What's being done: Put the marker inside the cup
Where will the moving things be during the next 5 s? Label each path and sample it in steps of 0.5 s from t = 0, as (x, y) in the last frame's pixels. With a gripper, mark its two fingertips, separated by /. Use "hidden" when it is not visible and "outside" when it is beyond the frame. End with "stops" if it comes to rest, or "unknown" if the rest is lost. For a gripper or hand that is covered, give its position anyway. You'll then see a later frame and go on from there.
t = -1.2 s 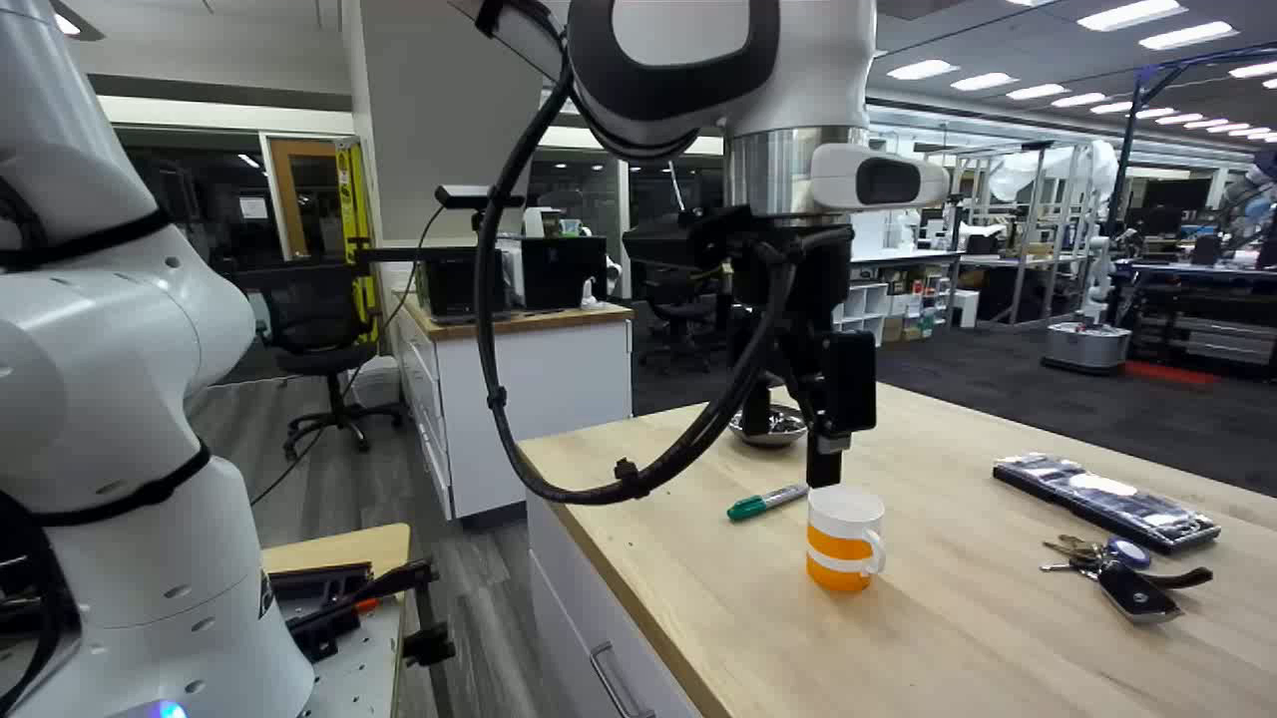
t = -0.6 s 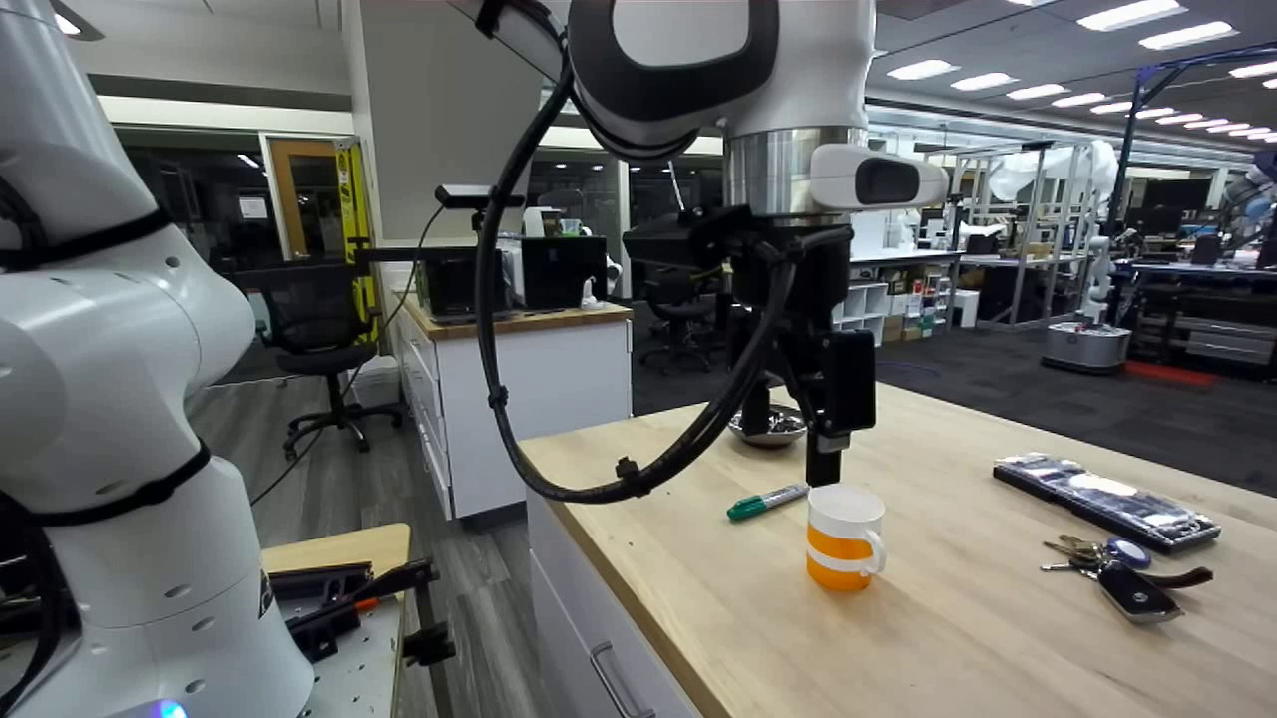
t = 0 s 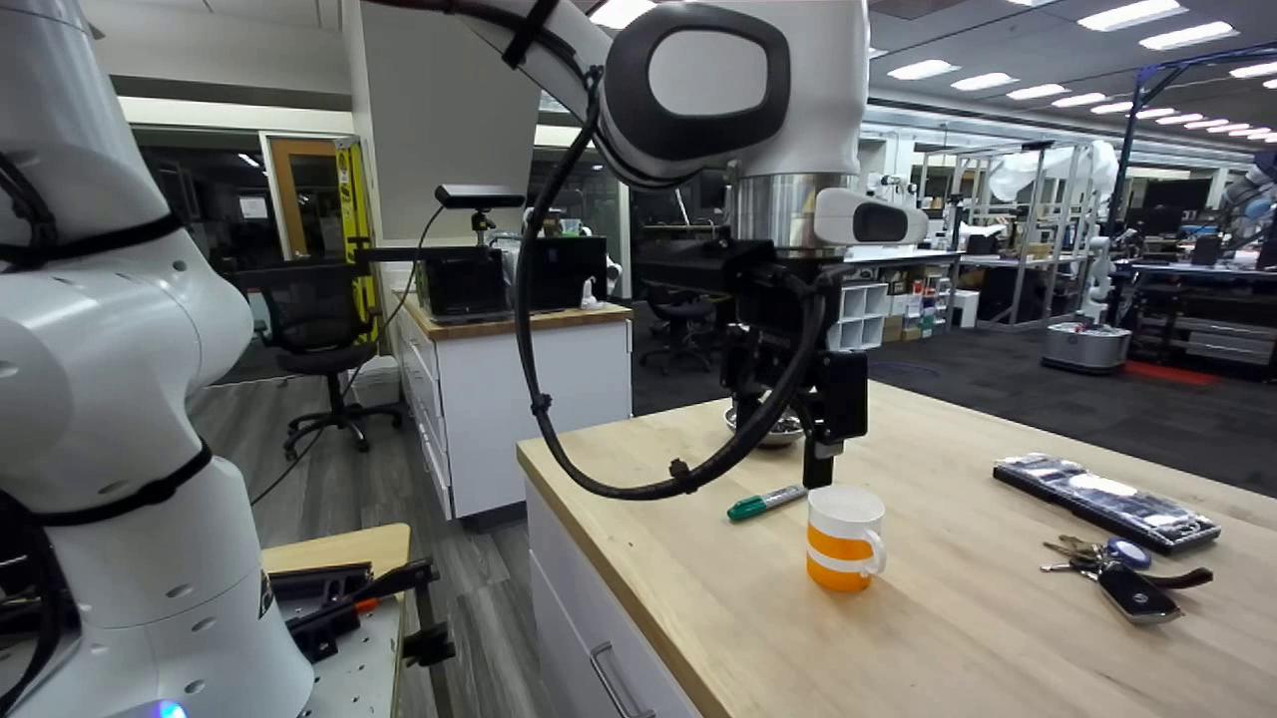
gripper: (815, 484)/(750, 445) (836, 467)/(768, 437) (841, 452)/(778, 423) (807, 443)/(753, 418) (775, 446)/(726, 421) (763, 474)/(716, 448) (768, 494)/(721, 467) (766, 506)/(720, 477) (760, 514)/(725, 492) (756, 513)/(743, 505) (765, 512)/(753, 504)

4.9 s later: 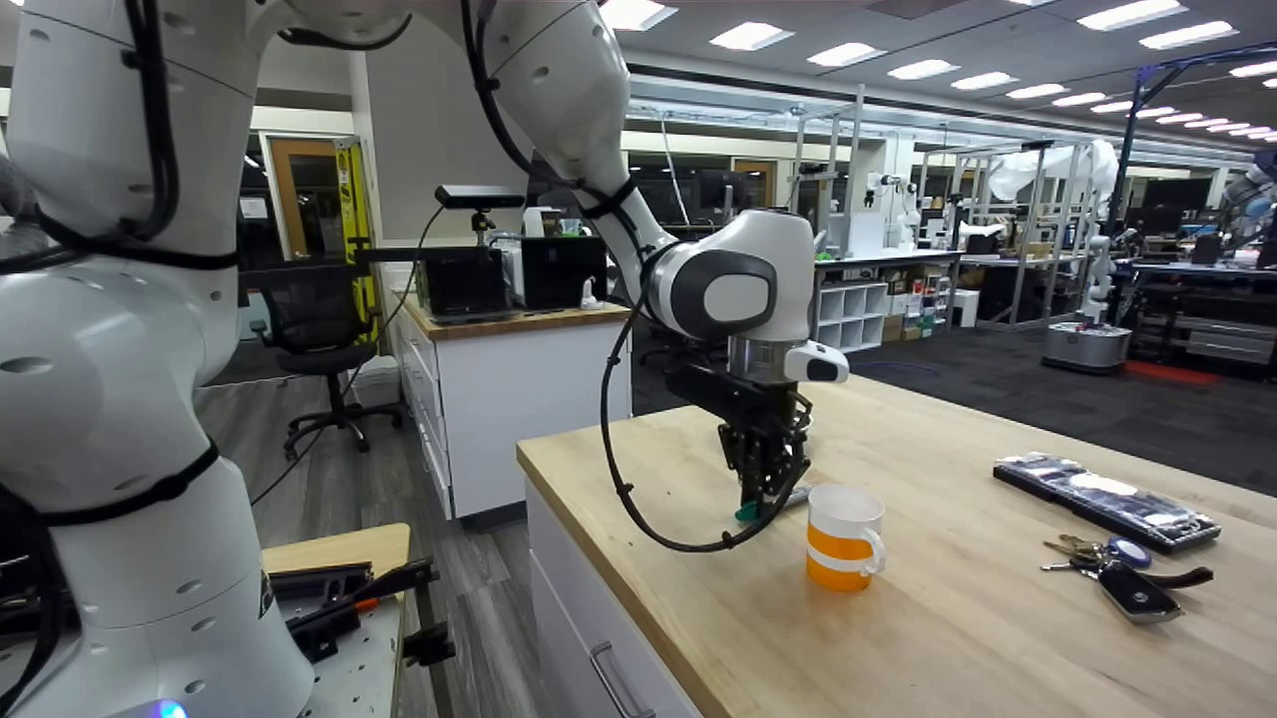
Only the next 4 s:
green-capped marker: (772, 503) (795, 463) (802, 411) (802, 414) (803, 419) (807, 437) (811, 457) (822, 491) (840, 521)
gripper: (763, 515)/(751, 506) (784, 475)/(771, 469) (792, 420)/(776, 414) (800, 401)/(782, 394) (798, 424)/(778, 415) (809, 442)/(787, 432) (818, 457)/(796, 447) (827, 483)/(801, 470) (867, 483)/(796, 450)

